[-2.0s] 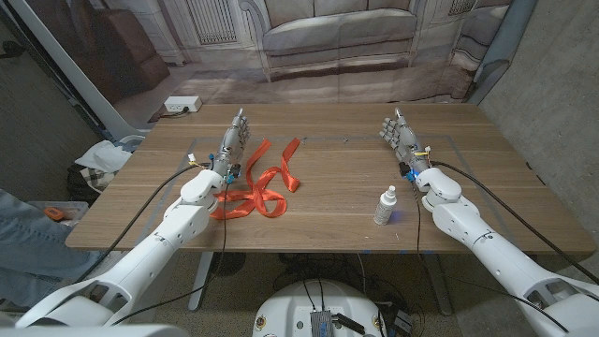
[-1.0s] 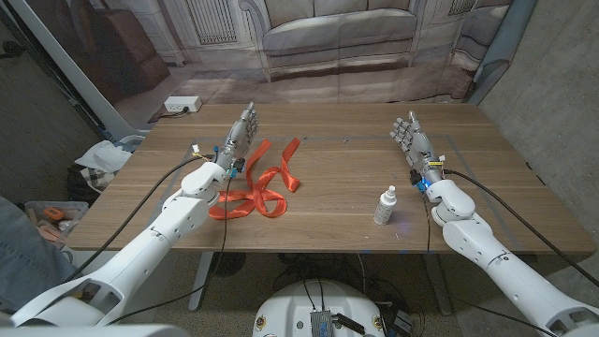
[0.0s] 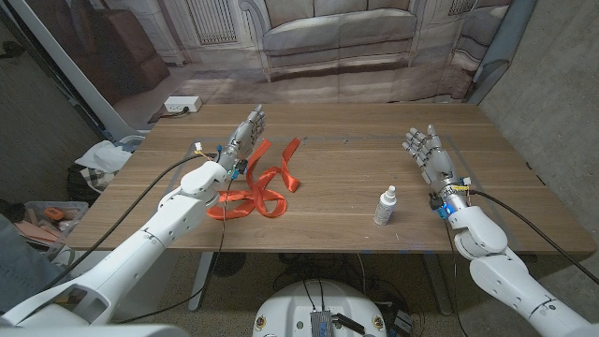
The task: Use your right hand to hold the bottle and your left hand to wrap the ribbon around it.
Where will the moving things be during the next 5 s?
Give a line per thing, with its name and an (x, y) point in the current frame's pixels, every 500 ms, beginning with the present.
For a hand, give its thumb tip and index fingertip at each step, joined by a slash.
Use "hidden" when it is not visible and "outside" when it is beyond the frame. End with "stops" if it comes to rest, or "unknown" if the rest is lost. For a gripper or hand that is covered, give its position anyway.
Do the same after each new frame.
left robot hand: (260, 105)/(262, 113) (261, 104)/(263, 112) (265, 100)/(266, 109) (269, 96)/(270, 106) (269, 96)/(270, 105) (269, 96)/(270, 104) (269, 95)/(271, 103) stops
right robot hand: (431, 125)/(412, 129) (437, 137)/(414, 139) (443, 153)/(420, 152) (448, 169)/(426, 165) (443, 178)/(428, 173) (432, 187)/(425, 178) (415, 198)/(417, 182) (398, 209)/(408, 186) (390, 216)/(402, 191) (383, 222)/(397, 198) (378, 224)/(392, 201)

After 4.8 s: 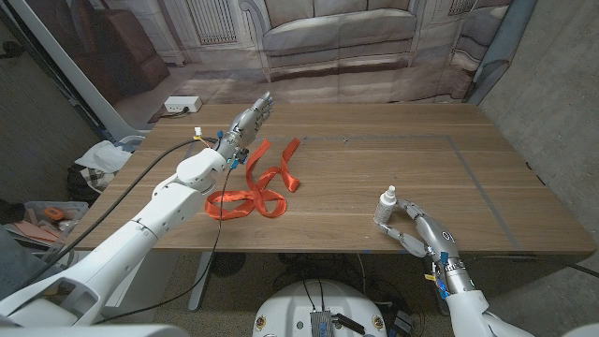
white spray bottle: (385, 207) (385, 207) (385, 207) (383, 208) (383, 208) (383, 208) (384, 204) (388, 191) (389, 178) (384, 171) (378, 167)
left robot hand: (269, 93)/(271, 99) (268, 93)/(271, 100) (268, 93)/(271, 100) (267, 94)/(271, 102) (269, 94)/(272, 102) (270, 94)/(272, 103) (268, 93)/(271, 101) (269, 95)/(269, 101) (271, 101)/(267, 102) (271, 107)/(264, 102) (269, 116)/(265, 103)
right robot hand: (379, 225)/(393, 201) (376, 224)/(390, 200) (371, 220)/(386, 198) (367, 219)/(377, 198) (367, 221)/(378, 201) (369, 220)/(380, 203) (370, 216)/(379, 201) (373, 204)/(385, 190) (372, 191)/(386, 181) (367, 184)/(381, 175) (361, 180)/(375, 172)

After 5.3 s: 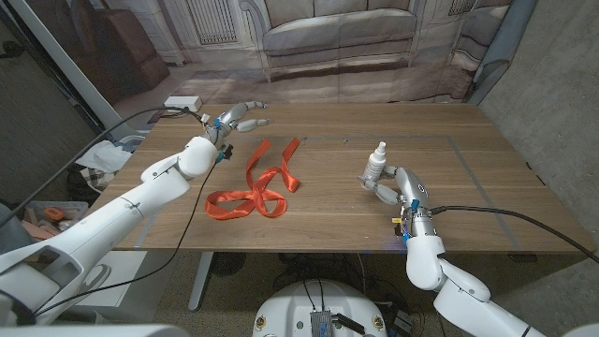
left robot hand: (269, 122)/(268, 106) (269, 130)/(271, 112) (269, 135)/(277, 117) (270, 137)/(279, 123) (271, 140)/(282, 128) (272, 145)/(286, 134) (273, 150)/(289, 140) (275, 155)/(291, 145) (277, 159)/(293, 149) (280, 159)/(292, 151) (284, 158)/(290, 152)

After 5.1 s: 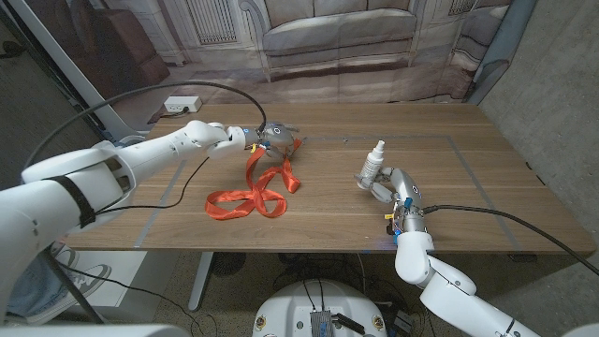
white spray bottle: (373, 166) (373, 165) (373, 158) (373, 152) (370, 147) (367, 144) (362, 146) (349, 143) (335, 139) (330, 138) (328, 136)
orange satin ribbon: (260, 187) (260, 187) (261, 185) (261, 183) (263, 179) (266, 174) (271, 171) (281, 167) (291, 167) stops
left robot hand: (285, 157)/(290, 153) (285, 156)/(291, 152) (291, 138)/(296, 135) (297, 120)/(301, 118) (306, 107)/(311, 105) (317, 95)/(322, 95) (329, 86)/(335, 85) (346, 80)/(352, 79) (358, 80)/(364, 81) (357, 83)/(363, 84) (356, 88)/(360, 90)
right robot hand: (355, 176)/(370, 171) (355, 174)/(370, 170) (357, 168)/(371, 163) (359, 162)/(371, 155) (358, 158)/(370, 150) (356, 155)/(367, 147) (352, 158)/(363, 149) (339, 156)/(350, 145) (326, 152)/(336, 140) (325, 153)/(332, 139) (324, 154)/(330, 137)

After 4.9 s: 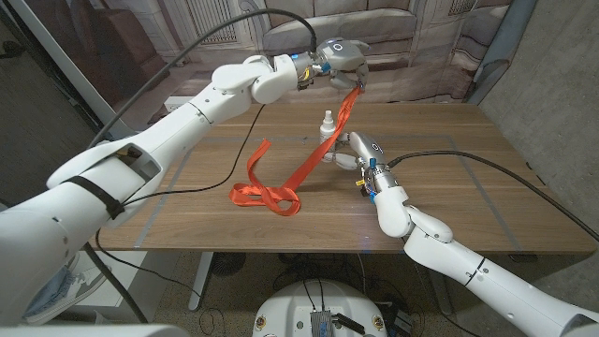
white spray bottle: (328, 138) (329, 129) (343, 122) (359, 114) (375, 112) (385, 114) (383, 116) (378, 119) stops
orange satin ribbon: (289, 170) (291, 171) (297, 169) (310, 165) (326, 159) (337, 152) (340, 153) (341, 155) stops
left robot hand: (357, 86)/(361, 88) (352, 96)/(357, 96) (341, 96)/(345, 95) (332, 99)/(337, 96) (320, 101)/(324, 98) (309, 97)/(314, 95) (323, 92)/(328, 91) (342, 88)/(348, 87) (359, 84)/(364, 83) (364, 78)/(370, 76) (361, 83)/(368, 82)
right robot hand: (324, 154)/(329, 139) (326, 150)/(331, 130) (337, 142)/(344, 124) (353, 134)/(361, 118) (368, 129)/(377, 117) (377, 130)/(385, 120) (375, 132)/(383, 123) (371, 135)/(379, 127) stops

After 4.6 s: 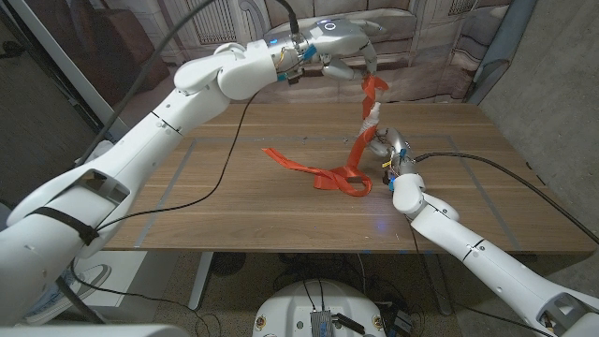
white spray bottle: (371, 124) (376, 121) (379, 120) (381, 119) (380, 119) (374, 120) (367, 113) (371, 112) (379, 110) (389, 105) (397, 100)
orange satin ribbon: (344, 153) (345, 154) (346, 156) (349, 158) (355, 154) (358, 149) (354, 147) (349, 152) (349, 153) (355, 146) (359, 141)
left robot hand: (365, 77)/(372, 75) (360, 84)/(367, 83) (366, 95)/(373, 94) (379, 105)/(387, 103) (400, 102)/(409, 100) (418, 95)/(426, 92) (410, 87)/(417, 84) (392, 79)/(398, 76) (369, 76)/(375, 73) (347, 84)/(352, 80) (334, 92)/(339, 88)
right robot hand: (365, 139)/(373, 131) (369, 136)/(377, 129) (372, 135)/(380, 127) (374, 134)/(382, 125) (373, 135)/(381, 126) (368, 136)/(376, 126) (361, 132)/(370, 121) (364, 132)/(373, 119) (372, 129)/(381, 116) (383, 124)/(391, 112) (391, 118)/(399, 106)

